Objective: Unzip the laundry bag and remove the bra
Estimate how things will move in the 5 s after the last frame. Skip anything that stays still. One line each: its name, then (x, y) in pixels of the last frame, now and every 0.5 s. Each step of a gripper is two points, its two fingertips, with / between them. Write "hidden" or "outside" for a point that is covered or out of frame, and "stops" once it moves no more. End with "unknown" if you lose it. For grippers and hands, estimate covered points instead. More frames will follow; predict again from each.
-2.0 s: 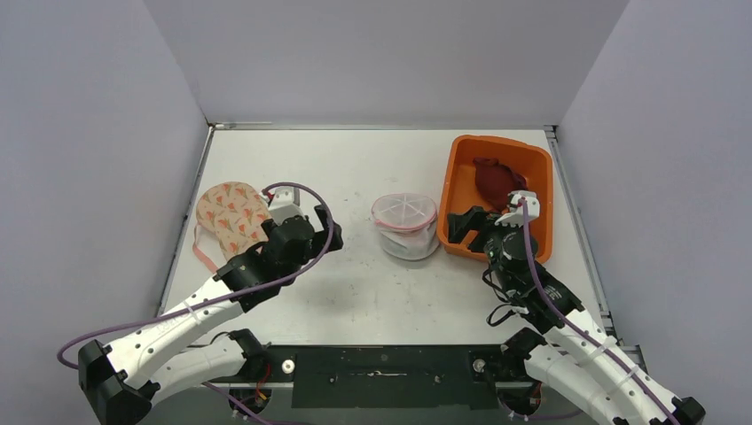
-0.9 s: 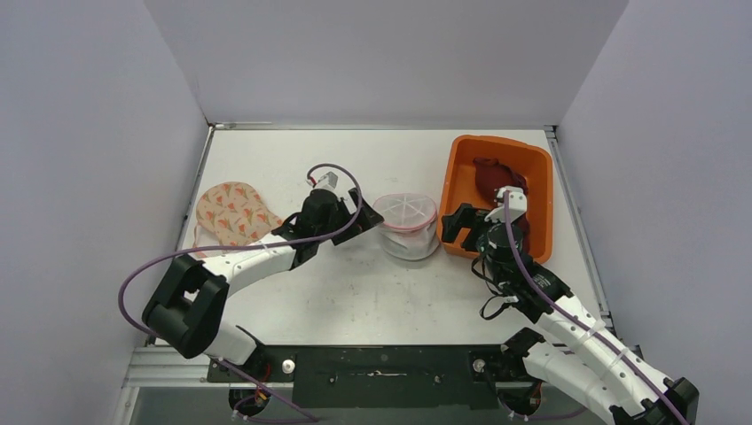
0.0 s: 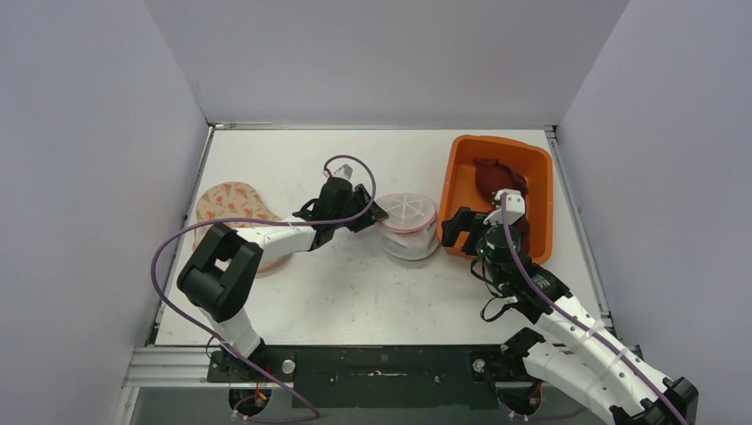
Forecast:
white mesh laundry bag with pink zipper: (405, 227) (391, 232) (377, 247) (370, 251) (362, 255) (354, 258) (347, 259) (346, 260) (342, 259) (339, 256) (344, 247)
robot's left gripper: (378, 219)/(386, 214) (368, 220)/(370, 219) (356, 234)/(359, 235) (355, 260)/(357, 260) (336, 240)/(338, 239) (341, 252)/(350, 243) (303, 257)/(324, 242) (304, 262)/(323, 249) (316, 259)/(323, 254) (320, 245)/(321, 244) (332, 231)/(332, 230)
robot's right gripper: (444, 222)/(479, 226) (437, 226)/(473, 229) (401, 234)/(434, 230) (384, 258)/(412, 247) (371, 252)/(398, 245) (381, 246)/(410, 243) (384, 257)/(414, 250) (380, 262)/(409, 252) (384, 264)/(411, 254) (380, 259)/(404, 251) (369, 243)/(396, 237)

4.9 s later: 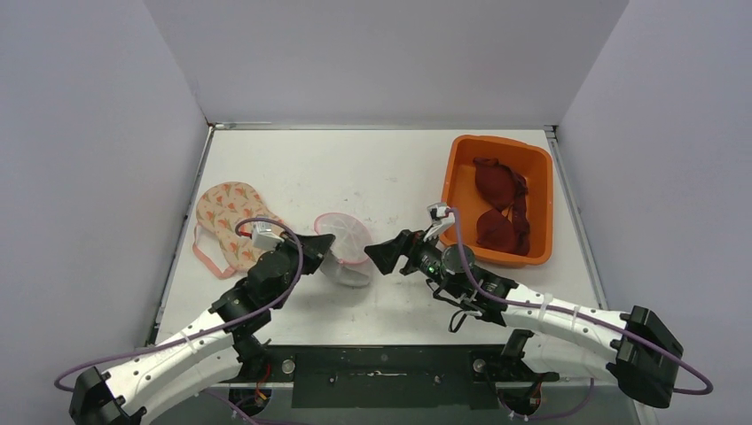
white mesh laundry bag with pink zipper: (345, 249) (333, 235) (331, 247) (343, 250) (346, 246) (347, 247) (347, 248) (357, 250) (366, 256) (361, 262) (357, 265)
robot's left gripper: (331, 235)/(331, 234) (324, 212)/(325, 211) (327, 228)/(328, 227) (335, 231)/(336, 230) (332, 227)/(333, 225) (333, 231)/(333, 230) (331, 230)/(332, 229) (349, 218)/(350, 217) (349, 258)/(350, 256) (330, 273)/(349, 258) (311, 272)/(330, 260)
robot's right gripper: (366, 247)/(391, 241) (391, 227)/(421, 221) (375, 237)/(402, 226) (370, 242)/(394, 231) (353, 262)/(369, 253) (341, 264)/(354, 255) (344, 261)/(363, 249) (395, 240)/(418, 233) (391, 255)/(414, 254) (383, 265)/(407, 265) (381, 266)/(404, 261)

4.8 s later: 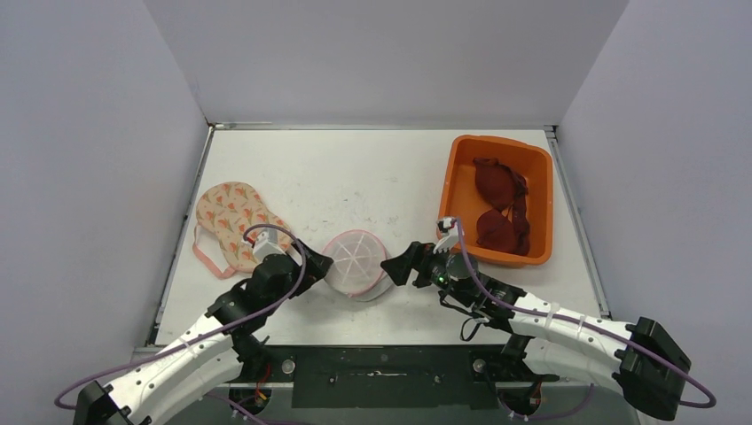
white mesh laundry bag with pink zipper: (357, 264) (357, 265) (350, 255) (348, 242) (340, 238) (332, 239) (332, 238) (335, 237) stops
robot's left gripper: (309, 274)/(330, 259) (327, 272)/(336, 267) (331, 261)/(332, 261) (335, 227)/(336, 225) (326, 219)/(326, 217) stops
robot's right gripper: (382, 263)/(406, 260) (377, 270)/(398, 262) (379, 265)/(398, 252) (356, 261)/(374, 244) (353, 257)/(369, 242) (349, 260)/(361, 247) (345, 263)/(356, 252) (341, 258)/(352, 248) (341, 254)/(350, 246) (344, 250)/(350, 244) (348, 245)/(352, 242)

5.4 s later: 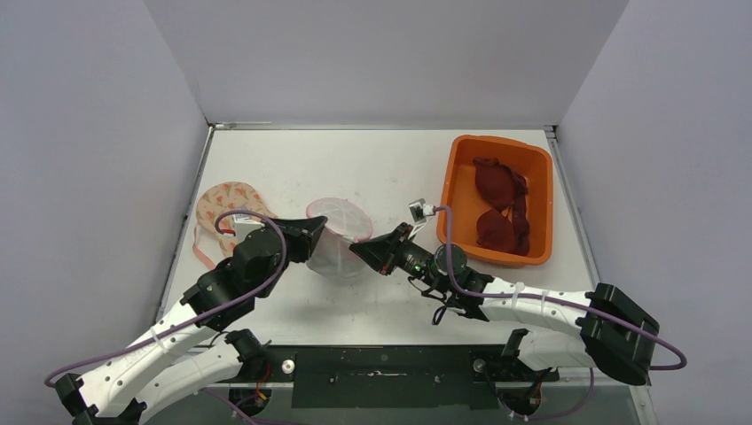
white mesh laundry bag with pink zipper: (340, 237) (346, 239) (366, 248) (385, 254) (383, 252) (377, 253) (376, 254) (375, 255) (374, 256) (378, 263) (382, 270)
robot's left gripper: (323, 219)/(324, 217) (333, 222)/(333, 220) (346, 223)/(347, 222) (368, 230)/(371, 227) (342, 260)/(358, 247) (351, 271)/(364, 259) (357, 272)/(367, 260) (362, 267)/(364, 266) (364, 260)/(365, 259) (371, 234)/(373, 234) (361, 253)/(373, 252)
robot's right gripper: (351, 245)/(352, 244) (363, 248)/(365, 247) (378, 253)/(380, 252) (387, 274)/(390, 273) (382, 282)/(384, 281) (374, 281)/(376, 280) (370, 284)/(373, 283) (372, 282)/(374, 280) (386, 276)/(388, 275) (381, 273)/(384, 271) (376, 280)/(379, 279)

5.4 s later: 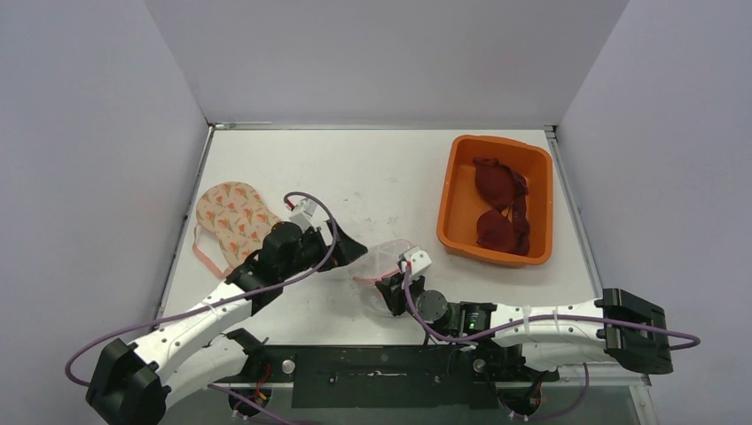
white mesh laundry bag with pink zipper: (385, 276) (382, 278) (383, 278) (379, 275) (377, 264) (385, 259) (383, 248) (385, 253) (387, 260) stops
robot's left gripper: (343, 254)/(366, 248) (353, 294)/(370, 278) (359, 284)/(368, 270) (364, 268)/(365, 266) (370, 242)/(371, 241) (377, 235)/(379, 235) (375, 232)/(376, 232) (382, 222)/(386, 222) (356, 257)/(371, 253) (353, 278)/(367, 264) (366, 276)/(374, 264)
robot's right gripper: (377, 282)/(380, 281) (374, 286)/(377, 284) (372, 292)/(374, 290) (376, 290)/(378, 288) (387, 270)/(390, 269) (396, 267)/(399, 265) (399, 267)/(402, 266) (387, 270)/(390, 269) (382, 284)/(384, 282) (378, 287)/(380, 285) (372, 292)/(374, 290)

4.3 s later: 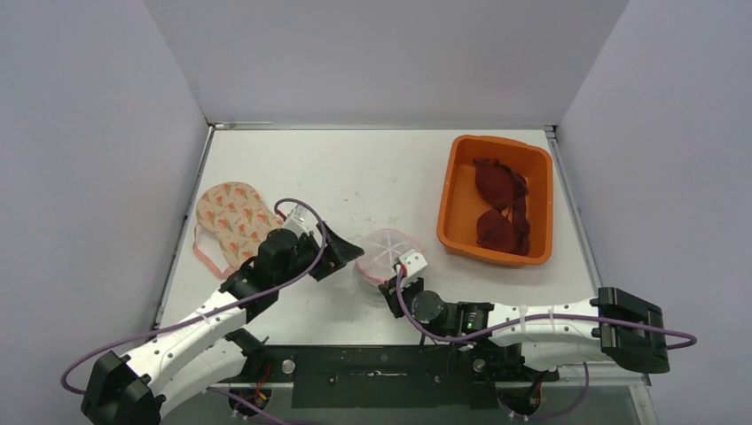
white mesh laundry bag with pink zipper: (387, 262) (384, 263) (384, 262) (379, 260) (374, 257) (373, 254) (374, 265) (374, 269) (374, 271) stops
robot's left gripper: (346, 261)/(362, 250) (364, 277)/(374, 263) (368, 269)/(371, 265) (368, 264)/(369, 263) (359, 256)/(361, 255) (370, 219)/(371, 218) (367, 250)/(368, 250) (345, 256)/(363, 248) (348, 278)/(363, 265) (362, 269)/(371, 260) (370, 261)/(371, 260)
robot's right gripper: (380, 285)/(382, 284) (373, 290)/(376, 288) (374, 289)/(376, 288) (380, 284)/(382, 283) (387, 279)/(390, 278) (381, 265)/(383, 263) (381, 280)/(383, 279) (376, 280)/(378, 279) (374, 283)/(377, 282) (371, 286)/(374, 285) (379, 281)/(381, 279)

